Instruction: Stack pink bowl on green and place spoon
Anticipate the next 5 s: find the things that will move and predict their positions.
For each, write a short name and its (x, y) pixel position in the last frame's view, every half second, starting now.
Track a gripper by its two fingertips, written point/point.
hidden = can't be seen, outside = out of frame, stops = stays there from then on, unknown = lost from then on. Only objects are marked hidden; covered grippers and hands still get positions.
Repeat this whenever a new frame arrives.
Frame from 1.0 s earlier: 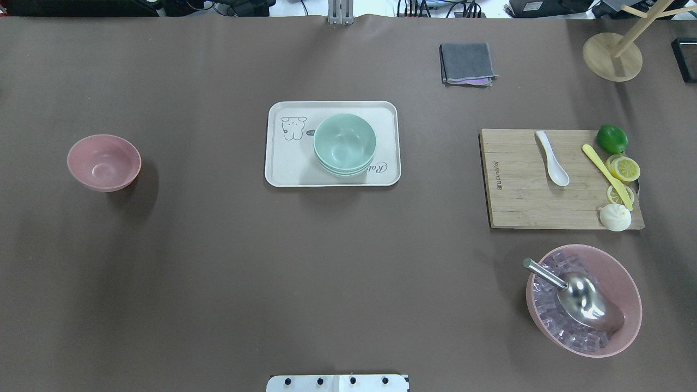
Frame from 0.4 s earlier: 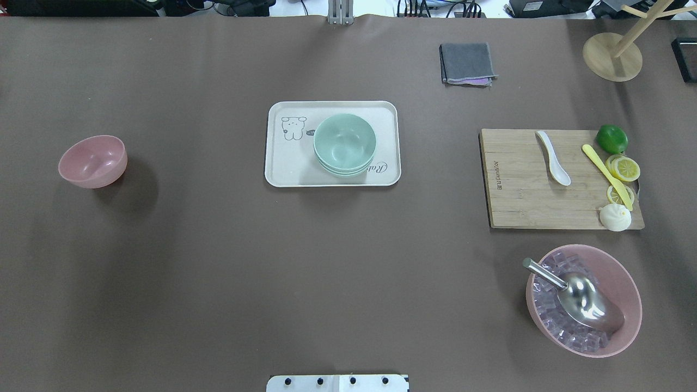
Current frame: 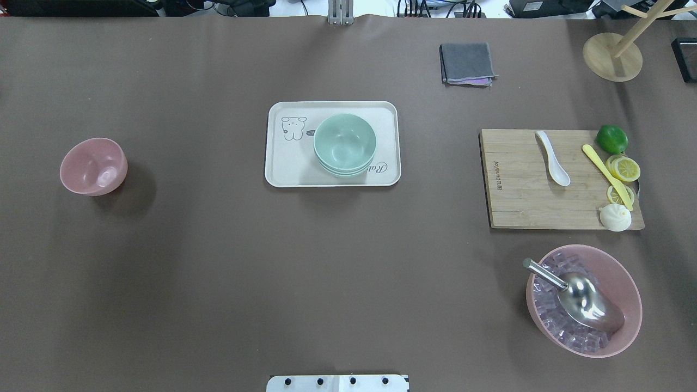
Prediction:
small pink bowl: (93, 167) (93, 167) (93, 167) (93, 167) (93, 167) (103, 165) (142, 150) (213, 110) (282, 95) (322, 111) (344, 127)
robot's left gripper: outside outside outside/(3, 131) (10, 153)/(48, 158) (34, 161)/(67, 166) (66, 167)/(77, 168) (107, 146)/(108, 146) (172, 94)/(174, 94) (253, 102)/(254, 102) (291, 119)/(292, 119) (311, 130)/(313, 130)
robot's right gripper: outside (690, 135)/outside (671, 144)/outside (658, 147)/(694, 143) (652, 149)/(688, 145) (652, 150)/(688, 146) (637, 135)/(672, 131) (589, 136)/(625, 132) (554, 150)/(589, 147) (539, 152)/(574, 149) (535, 155)/(569, 152)

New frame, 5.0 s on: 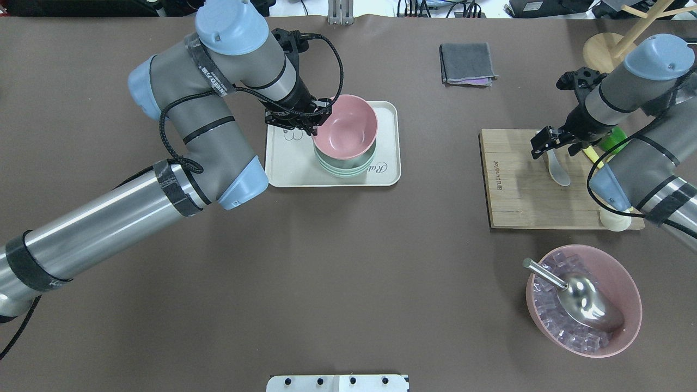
white ceramic spoon: (555, 162) (555, 162) (544, 160) (471, 148) (399, 136) (367, 133) (356, 136) stops
robot's left gripper: (312, 131)/(313, 130) (307, 133)/(325, 131) (291, 131)/(330, 126) (213, 127)/(252, 126) (134, 128)/(171, 132) (129, 129)/(165, 133) (122, 126)/(159, 130) (71, 113)/(108, 121) outside/(20, 150) outside outside
robot's right gripper: (535, 155)/(569, 152) (538, 157)/(561, 155) (539, 149)/(545, 149) (489, 112)/(495, 113) (395, 108)/(402, 110) (359, 122)/(365, 125) (364, 109)/(392, 121) (485, 92)/(521, 101) (622, 107)/(659, 104) (675, 112)/outside (677, 112)/outside

